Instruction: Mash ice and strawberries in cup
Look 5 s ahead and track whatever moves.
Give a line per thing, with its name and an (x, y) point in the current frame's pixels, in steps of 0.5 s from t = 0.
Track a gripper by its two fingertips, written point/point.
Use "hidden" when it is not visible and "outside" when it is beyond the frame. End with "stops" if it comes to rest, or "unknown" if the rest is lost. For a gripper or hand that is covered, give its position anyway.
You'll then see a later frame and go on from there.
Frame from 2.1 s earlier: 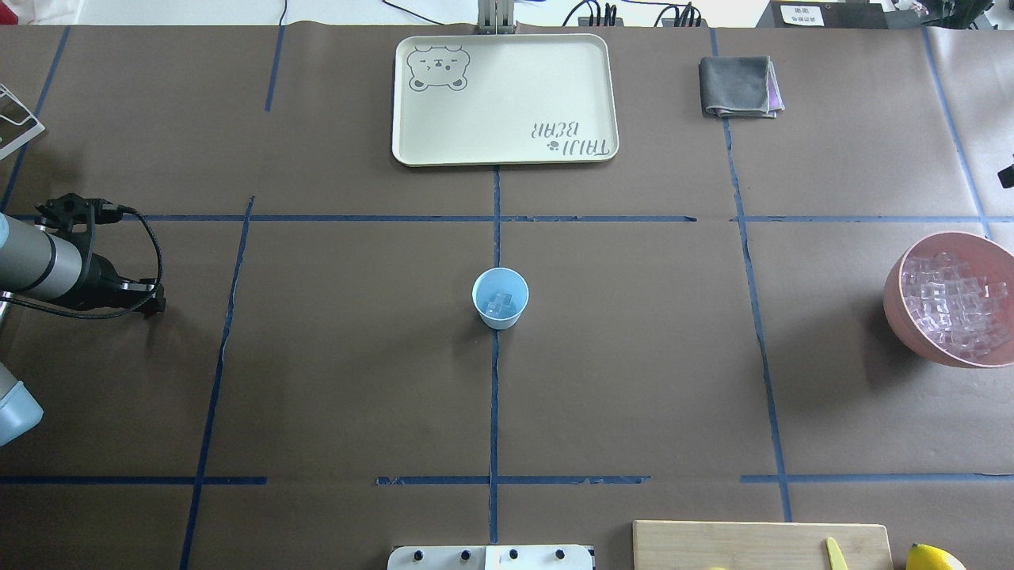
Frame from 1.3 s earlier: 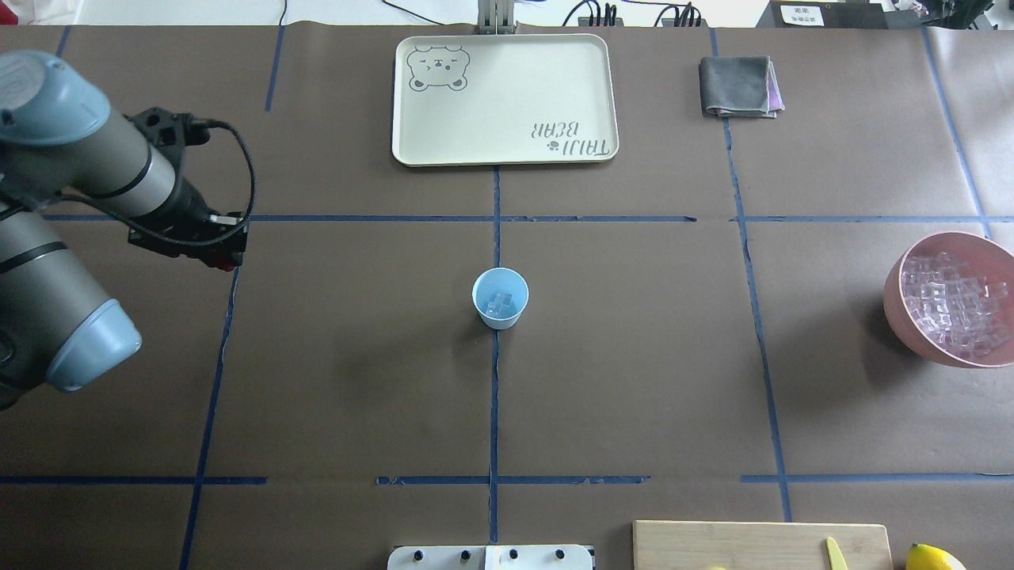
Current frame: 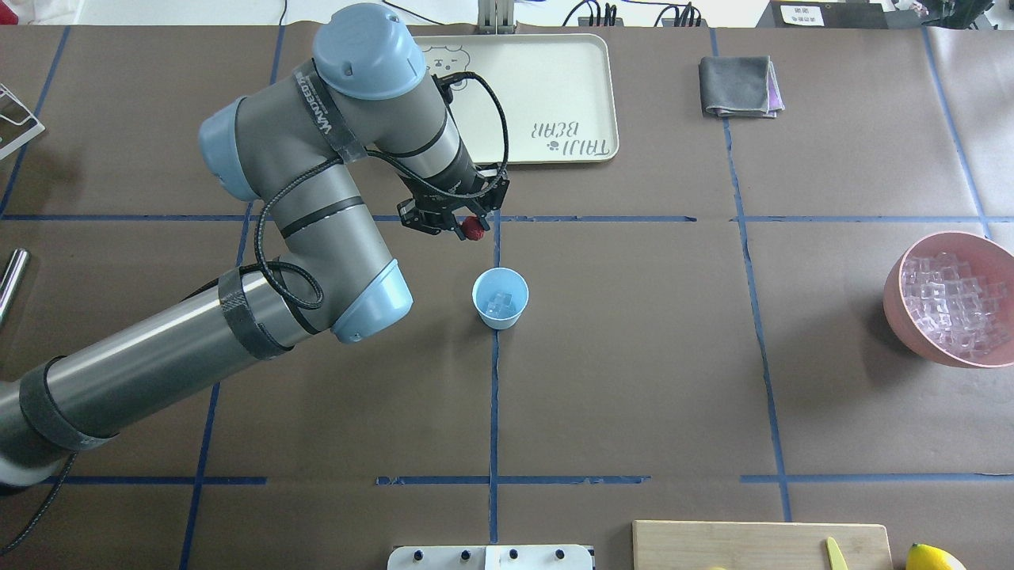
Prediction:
red strawberry: (472, 228) (489, 260) (496, 278) (500, 289) (502, 295) stops
robot's left gripper: (465, 236)/(485, 228) (485, 268)/(505, 261) (488, 286)/(508, 279) (489, 287)/(513, 279) (467, 290)/(527, 269) (452, 263)/(511, 241) (337, 213)/(397, 197) (181, 181)/(244, 177) (14, 204)/(76, 212) outside/(14, 251) outside/(14, 262)

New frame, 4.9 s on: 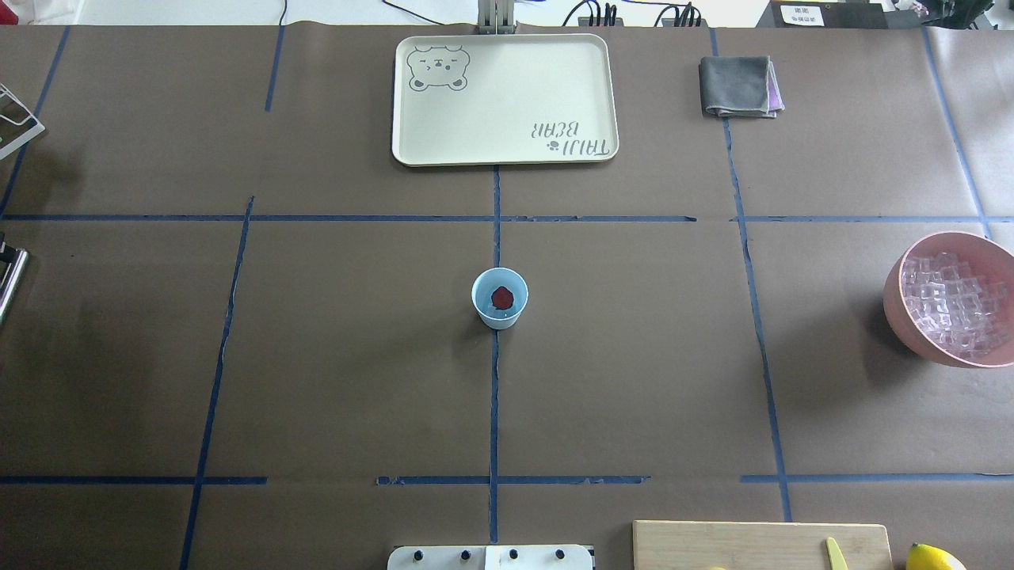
steel muddler with black tip: (0, 309) (0, 309) (0, 309) (0, 309) (0, 309) (2, 309) (29, 281) (94, 222) (180, 150) (250, 125) (310, 157)
robot's left gripper: outside/(14, 258) outside/(26, 268) outside/(31, 271) outside/(38, 273) outside/(42, 274) (12, 274)/(32, 275) (42, 245)/(57, 247) (84, 167)/(101, 172) (173, 77)/(192, 83) (246, 68)/(265, 76) (304, 93)/(324, 104)

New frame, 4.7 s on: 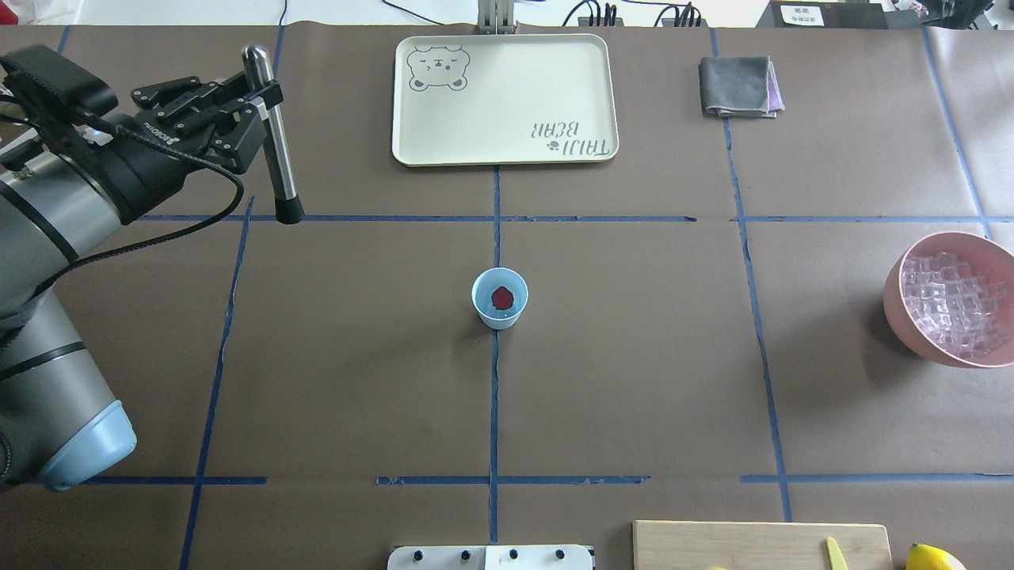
steel muddler with black tip: (274, 135) (344, 177) (404, 214) (447, 228) (482, 231) (493, 235) (493, 244) (494, 252) (495, 261) (486, 241) (471, 203)
robot's left gripper: (264, 77)/(283, 87) (354, 123)/(375, 135) (386, 166)/(406, 178) (437, 184)/(457, 194) (476, 185)/(496, 195) (483, 189)/(502, 199) (483, 198)/(502, 208) (489, 218)/(508, 227) (489, 221)/(508, 230) (490, 213)/(510, 222) (479, 177)/(500, 186)

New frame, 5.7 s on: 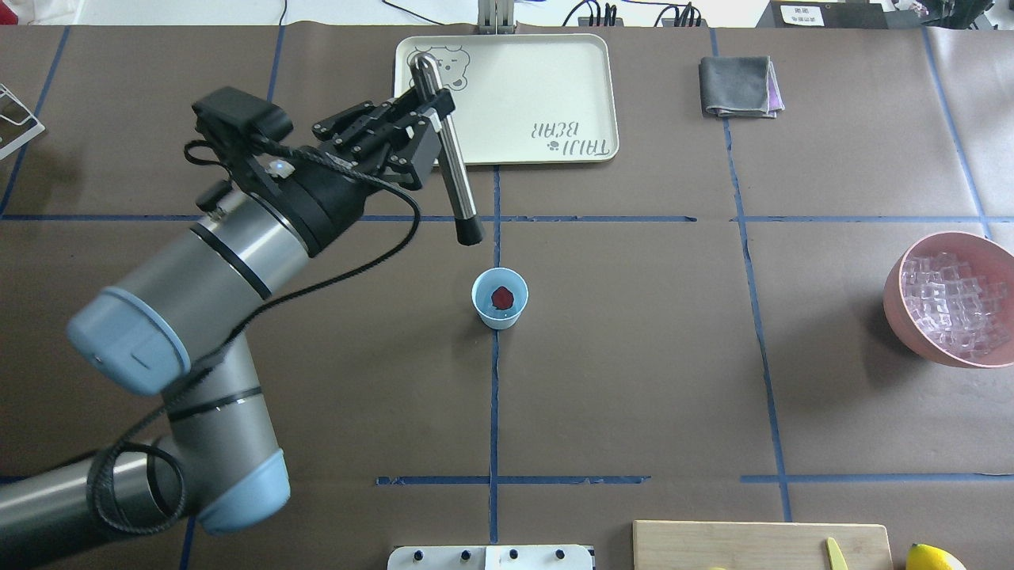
steel muddler with black tip: (448, 149) (369, 135) (288, 165) (206, 223) (124, 280) (54, 319) (18, 324) (0, 318) stops
robot's left gripper: (431, 89)/(451, 95) (341, 61)/(357, 59) (278, 127)/(292, 120) (187, 188)/(202, 179) (119, 241)/(136, 234) (62, 275)/(80, 273) (29, 285)/(46, 287) (4, 278)/(22, 279) outside/(15, 280) outside/(28, 278) outside

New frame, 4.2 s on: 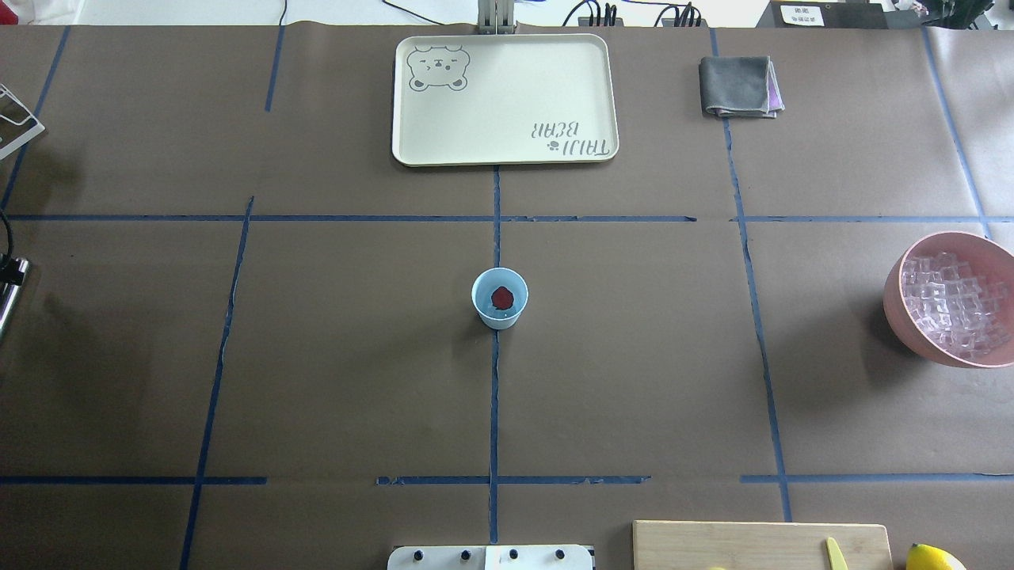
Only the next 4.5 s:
robot's left gripper: outside/(19, 280) outside/(26, 272) outside outside outside outside outside stops

